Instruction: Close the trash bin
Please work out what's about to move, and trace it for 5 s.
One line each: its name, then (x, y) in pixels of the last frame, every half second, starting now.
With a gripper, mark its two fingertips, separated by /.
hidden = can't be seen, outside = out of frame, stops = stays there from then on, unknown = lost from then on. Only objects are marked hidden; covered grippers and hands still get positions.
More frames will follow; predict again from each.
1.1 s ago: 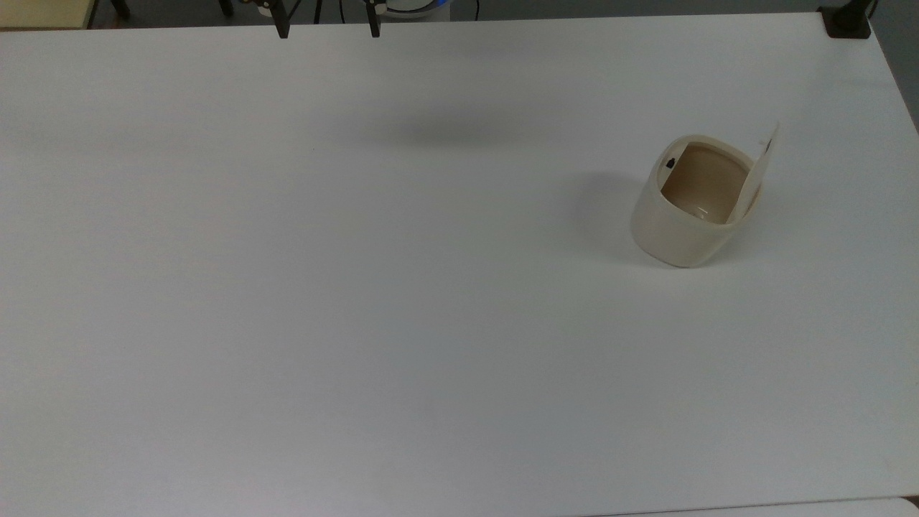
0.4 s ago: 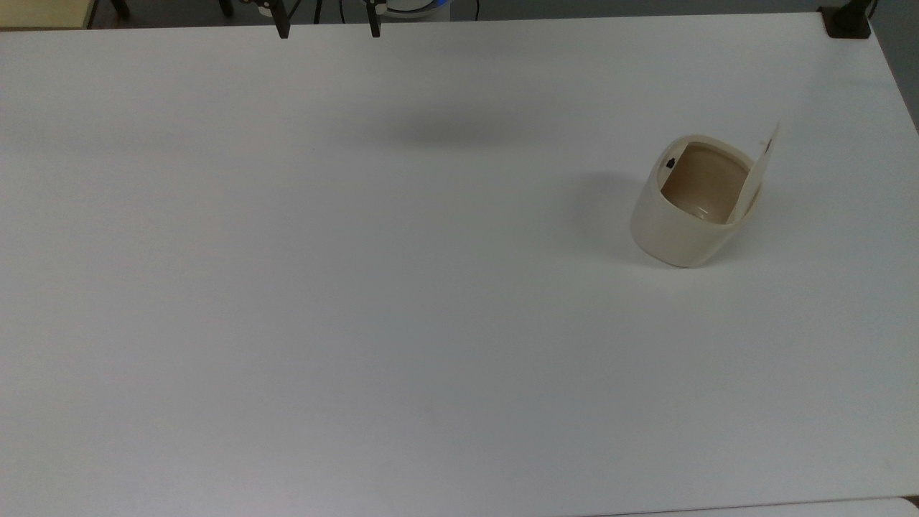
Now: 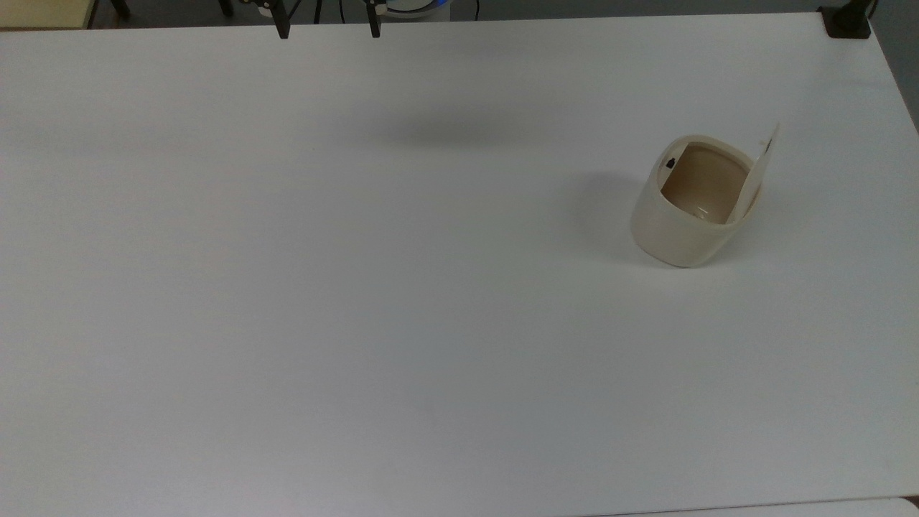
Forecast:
cream trash bin lid: (752, 177) (752, 177) (752, 177) (752, 177) (752, 177) (752, 177) (752, 177) (750, 175) (736, 174) (720, 175) (712, 178)
gripper: (287, 37)/(371, 36) (334, 37)/(418, 33) (497, 37)/(586, 37) (653, 99)/(721, 101) (792, 123)/(793, 123) (807, 155)/(808, 156) (790, 162)/(791, 163) (769, 156)/(770, 156) (739, 143)/(739, 143) (702, 157)/(703, 157) (684, 158)/(685, 158)

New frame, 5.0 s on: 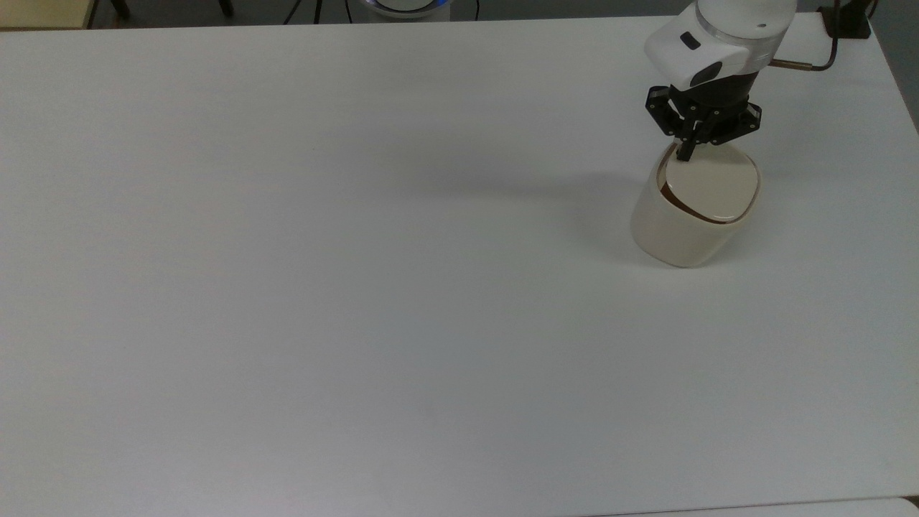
gripper: (685, 158)/(686, 158) (675, 160)/(676, 161) (673, 162)/(674, 162) (673, 164)/(673, 164) (664, 125)/(665, 125) (570, 37)/(571, 38) (425, 19)/(426, 20) (361, 24)/(362, 24) (287, 25)/(315, 29) (247, 13)/(332, 22) (280, 19)/(363, 23)

